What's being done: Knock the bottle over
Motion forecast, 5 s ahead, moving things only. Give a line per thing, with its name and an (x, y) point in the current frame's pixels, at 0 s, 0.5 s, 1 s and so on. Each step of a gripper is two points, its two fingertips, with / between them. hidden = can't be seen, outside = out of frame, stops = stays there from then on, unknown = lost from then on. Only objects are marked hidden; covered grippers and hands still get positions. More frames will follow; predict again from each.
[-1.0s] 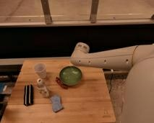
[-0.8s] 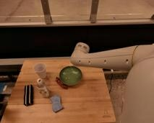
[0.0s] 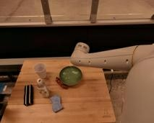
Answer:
robot's right gripper: (70, 64)/(86, 63) (70, 64)/(86, 63) (74, 64)/(82, 63) (77, 64)/(78, 64) (72, 72)/(73, 72) (67, 80)/(67, 80) (66, 81)/(67, 80) (61, 86)/(62, 85) (54, 93)/(55, 92) (42, 99)/(43, 98) (38, 96)/(38, 95)

